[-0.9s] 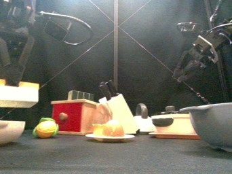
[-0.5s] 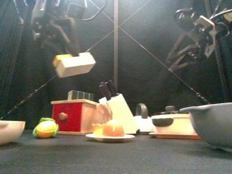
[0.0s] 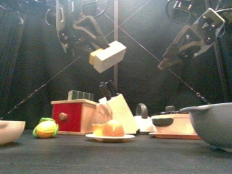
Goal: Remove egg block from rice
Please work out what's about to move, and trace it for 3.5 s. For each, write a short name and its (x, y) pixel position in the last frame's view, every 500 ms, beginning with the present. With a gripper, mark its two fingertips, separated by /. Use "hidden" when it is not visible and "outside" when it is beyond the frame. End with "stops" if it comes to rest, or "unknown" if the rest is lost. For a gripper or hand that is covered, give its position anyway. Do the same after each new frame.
yellow egg block: (103, 54) (115, 55) (128, 56) (132, 55) stops
white rice block: (110, 57) (121, 59) (133, 60) (136, 59) stops
left gripper: (106, 48)/(98, 56) (117, 51)/(110, 57) (129, 54)/(123, 58) (133, 52)/(127, 57) (133, 53)/(127, 57) stops
right gripper: (161, 63)/(159, 68) (155, 56)/(152, 65) (148, 49)/(144, 62) (144, 50)/(141, 62) (142, 53)/(141, 62) (142, 53)/(141, 62) (143, 52)/(141, 61) (144, 52)/(142, 61)

